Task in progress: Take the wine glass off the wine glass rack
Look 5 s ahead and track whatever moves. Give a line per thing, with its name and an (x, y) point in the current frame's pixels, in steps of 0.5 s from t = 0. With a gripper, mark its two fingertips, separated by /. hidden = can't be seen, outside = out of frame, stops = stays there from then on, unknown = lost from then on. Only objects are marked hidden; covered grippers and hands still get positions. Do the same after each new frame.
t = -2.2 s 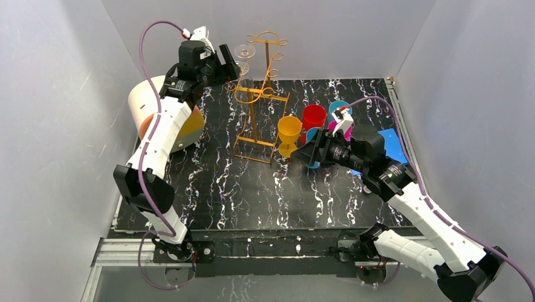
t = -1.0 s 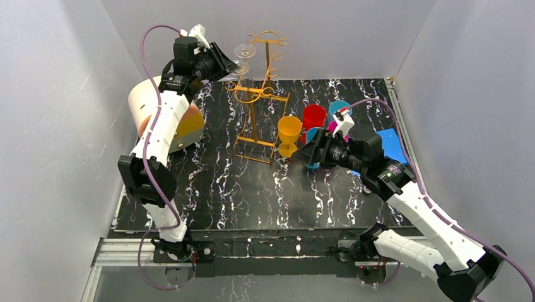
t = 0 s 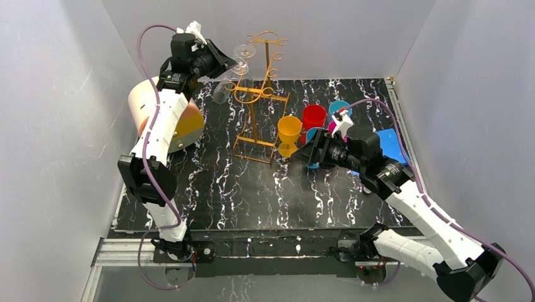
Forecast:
clear champagne flute: (227, 83) (227, 83) (227, 76) (223, 74) (213, 71) (196, 71) (178, 83) (183, 136) (224, 168) (245, 169) (256, 173)
robot's left gripper: (233, 63)/(235, 62) (232, 61)/(233, 60) (227, 54)/(228, 52) (223, 54)/(223, 53) (216, 47)/(217, 46) (192, 44)/(194, 43) (174, 76)/(176, 75) (180, 106)/(181, 104) (208, 142)/(210, 142) (244, 153)/(245, 153) (255, 152)/(256, 151)
robot's right gripper: (292, 154)/(304, 156) (292, 154)/(304, 157) (293, 154)/(306, 157) (295, 154)/(307, 157) (296, 154)/(309, 157) (300, 154)/(313, 156) (298, 151)/(311, 154) (298, 146)/(309, 149) (290, 147)/(299, 150) (278, 153)/(284, 156) (271, 157)/(274, 161)

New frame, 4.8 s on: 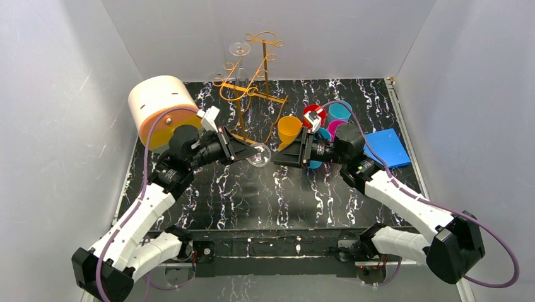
clear champagne flute: (253, 171) (261, 177) (264, 177) (266, 180) (266, 183) (266, 182) (265, 181) (264, 168) (263, 163) (263, 166) (268, 169)
robot's left gripper: (256, 151)/(257, 150) (262, 154)/(263, 154) (267, 155)/(268, 155) (265, 172)/(267, 172) (268, 171)/(270, 171) (269, 172)/(270, 173) (268, 173)/(273, 174) (270, 173)/(270, 173) (265, 179)/(266, 180) (261, 193)/(261, 194) (259, 203)/(258, 205)
robot's right gripper: (271, 157)/(274, 160) (271, 153)/(272, 155) (273, 157)/(273, 157) (275, 161)/(275, 161) (275, 165)/(275, 165) (274, 166)/(274, 166) (271, 165)/(271, 165) (269, 162)/(269, 162) (272, 160)/(275, 158) (276, 151)/(285, 150) (291, 135)/(300, 138)

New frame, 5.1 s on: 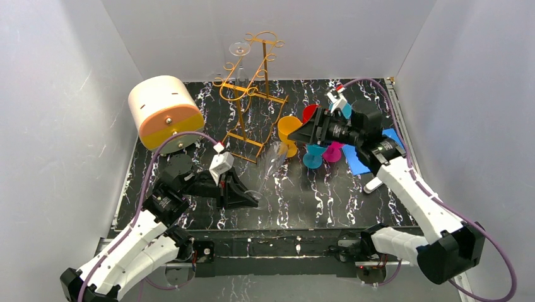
clear champagne flute: (269, 169) (270, 165) (271, 166) (274, 165) (277, 166) (279, 169) (280, 172) stops
robot's left gripper: (259, 202)/(258, 204) (257, 201)/(257, 203) (258, 202)/(257, 205) (259, 202)/(259, 204) (262, 201)/(261, 203) (261, 203)/(261, 206) (259, 206)/(259, 209) (258, 206)/(257, 208) (258, 205)/(257, 207) (257, 201)/(256, 204) (249, 184)/(249, 212)
robot's right gripper: (288, 135)/(298, 137) (293, 135)/(296, 141) (291, 126)/(292, 133) (290, 124)/(291, 131) (292, 132)/(292, 137) (294, 140)/(294, 143) (294, 147)/(294, 150) (293, 152)/(293, 153) (296, 156)/(295, 157) stops

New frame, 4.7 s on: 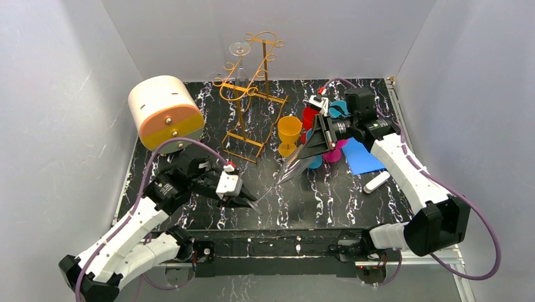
clear champagne flute: (283, 176) (282, 175) (282, 174) (284, 169) (286, 164) (289, 158) (292, 154) stops
robot's left gripper: (257, 201)/(256, 204) (249, 184)/(248, 213) (243, 179)/(247, 208) (219, 153)/(241, 170) (211, 159)/(238, 165) (207, 162)/(234, 165) (205, 162)/(232, 165) (205, 162)/(232, 165) (203, 162)/(230, 164) (203, 161)/(230, 163) (197, 156)/(225, 156)
robot's right gripper: (297, 156)/(297, 156) (295, 159)/(294, 159) (294, 156)/(295, 156) (289, 165)/(290, 165) (289, 162)/(290, 162) (291, 153)/(292, 153) (291, 152)/(292, 152) (290, 149)/(291, 149) (290, 148)/(291, 148) (287, 147)/(294, 144) (281, 137)/(293, 133)

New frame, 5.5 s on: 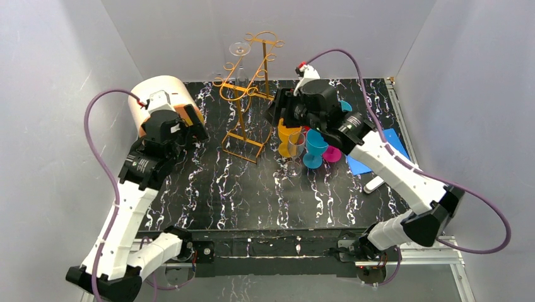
clear wine glass: (242, 70) (242, 70) hidden hidden hidden hidden (236, 86) stops
gold wire glass rack: (252, 98) (252, 98) (252, 98) (251, 102) (249, 106) (247, 113) stops
robot's left gripper: (173, 135)/(201, 124) (160, 138)/(188, 126) (160, 139)/(189, 129) (159, 134)/(190, 126) (152, 105)/(182, 96) (167, 75)/(194, 68) (200, 65)/(218, 58) (216, 67)/(226, 59) (225, 63)/(229, 59) (227, 65)/(230, 63) (230, 63)/(230, 62)
robot's right gripper: (263, 114)/(280, 114) (227, 87)/(241, 83) (217, 101)/(231, 94) (213, 111)/(225, 101) (215, 126)/(223, 115) (213, 116)/(223, 104) (276, 119)/(294, 112) (292, 137)/(310, 135) (288, 141)/(306, 139) stops

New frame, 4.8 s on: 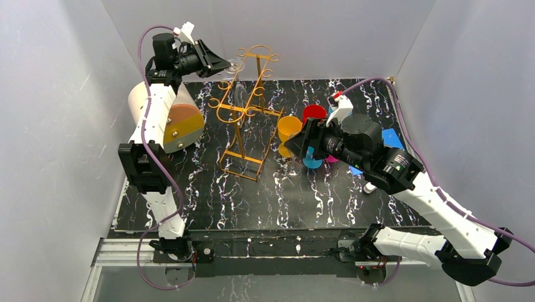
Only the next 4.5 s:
clear wine glass: (239, 86) (237, 85) (239, 81) (227, 74) (214, 71) (193, 83) (184, 117) (193, 155) (196, 165) (213, 165)
robot's left gripper: (229, 66)/(230, 64) (230, 63)/(231, 62) (229, 60)/(229, 59) (217, 53)/(217, 52) (209, 53)/(209, 52) (179, 60)/(180, 59) (183, 113)/(184, 113) (198, 145)/(199, 144) (200, 149)/(201, 149) (197, 145)/(198, 144)
robot's right gripper: (286, 142)/(304, 140) (287, 141)/(306, 139) (309, 127)/(328, 129) (312, 126)/(333, 128) (314, 127)/(334, 129) (307, 136)/(327, 137) (302, 147)/(319, 147) (301, 153)/(316, 153) (289, 156)/(304, 154) (285, 151)/(302, 146)

